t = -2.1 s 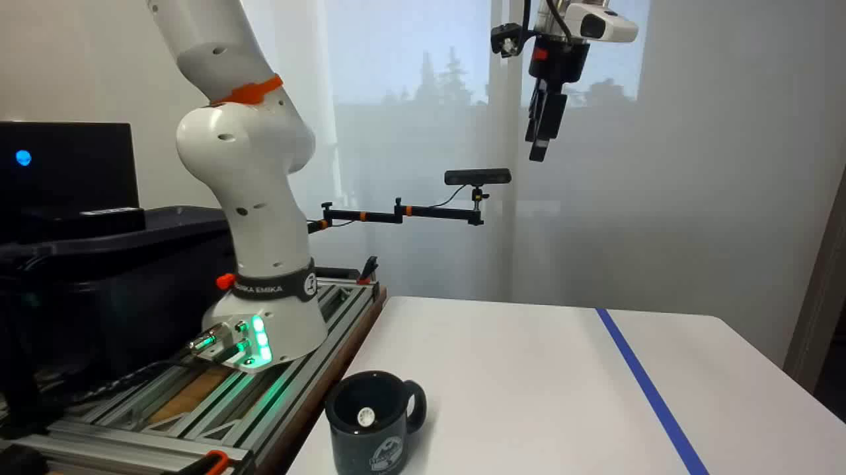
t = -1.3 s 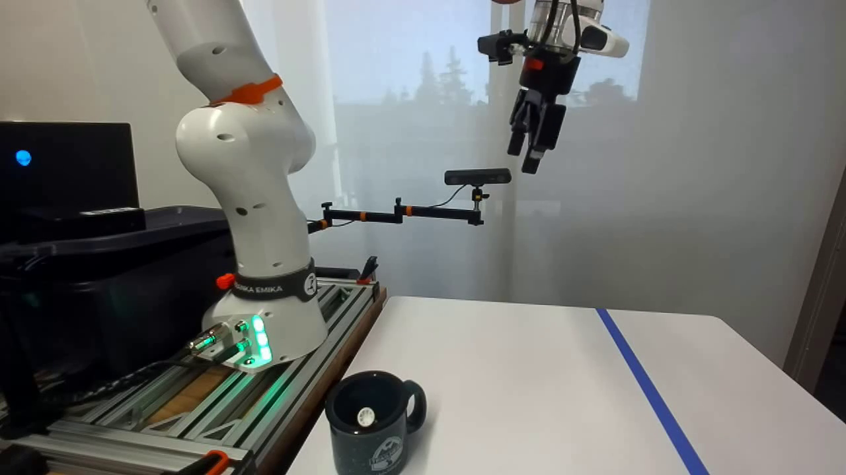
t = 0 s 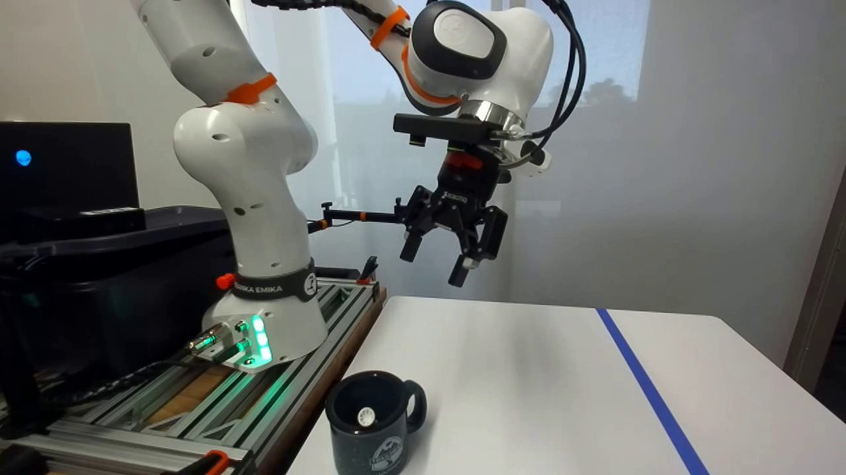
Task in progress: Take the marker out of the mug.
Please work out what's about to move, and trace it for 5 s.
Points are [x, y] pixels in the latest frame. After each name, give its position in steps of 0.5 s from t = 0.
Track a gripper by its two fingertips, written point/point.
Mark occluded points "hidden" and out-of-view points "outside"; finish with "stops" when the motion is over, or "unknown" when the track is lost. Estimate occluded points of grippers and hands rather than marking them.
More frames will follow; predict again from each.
gripper: [454, 285]/[407, 262] [454, 288]/[406, 264] [467, 300]/[406, 277] [493, 323]/[428, 303] [477, 342]/[415, 316] [459, 352]/[398, 320] [447, 367]/[388, 331] [422, 392]/[367, 348] [387, 414]/[344, 361] [363, 436]/[328, 376] [352, 450]/[321, 386]

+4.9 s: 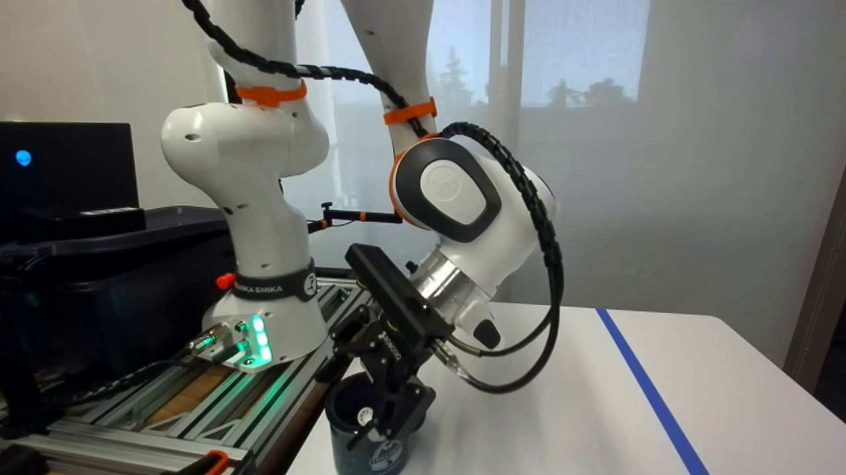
gripper: [353, 448]/[322, 385] [354, 450]/[323, 386] [354, 444]/[328, 394] [367, 438]/[338, 388] [378, 431]/[347, 385] [378, 432]/[350, 391] [379, 438]/[355, 403] [378, 441]/[355, 407] [376, 440]/[356, 408] [373, 433]/[354, 401] [370, 429]/[354, 403]

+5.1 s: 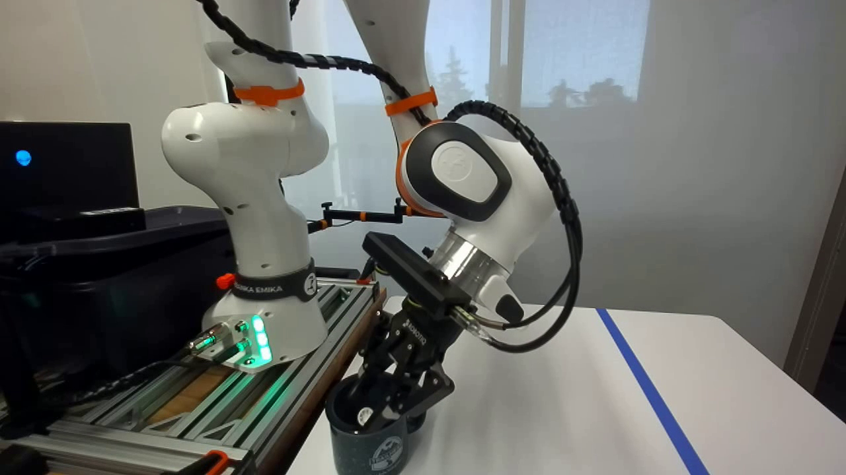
brown and white marker: [371, 422] [371, 422] [371, 422] [372, 418] [378, 412] [388, 395] [390, 369] [367, 339] [398, 335] [484, 347] [503, 374]
gripper: [371, 430]/[354, 402] [370, 429]/[354, 403] [368, 429]/[354, 404] [363, 424]/[354, 410] [368, 419]/[359, 405] [382, 396]/[373, 383] [381, 364]/[371, 351] [342, 328]/[333, 315] [371, 323]/[361, 312] [470, 336]/[454, 329] [516, 371]/[500, 364]

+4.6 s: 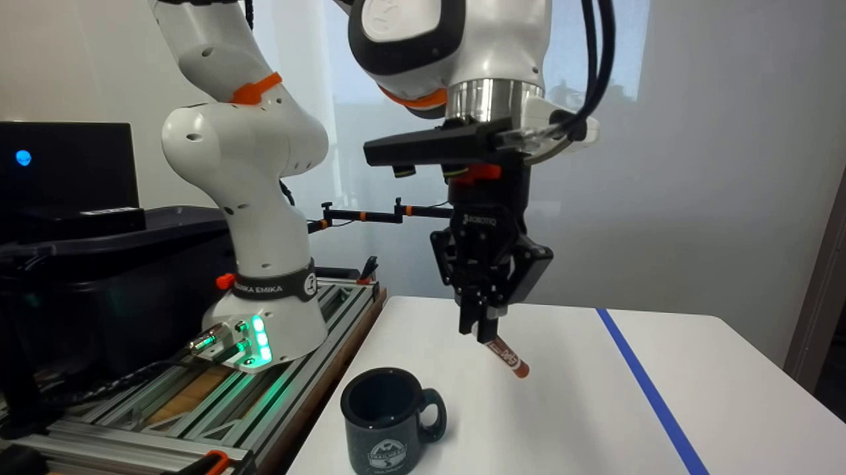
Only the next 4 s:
brown and white marker: [501, 350] [504, 381] [506, 412] [490, 423] [496, 433] [517, 444] [549, 456] [581, 467] [600, 474]
gripper: [485, 341]/[469, 334] [518, 380]/[502, 373] [499, 423]/[484, 414] [478, 441]/[464, 432] [497, 442]/[461, 422] [497, 405]/[436, 369] [482, 349]/[440, 313] [471, 314]/[453, 286] [461, 308]/[451, 283]

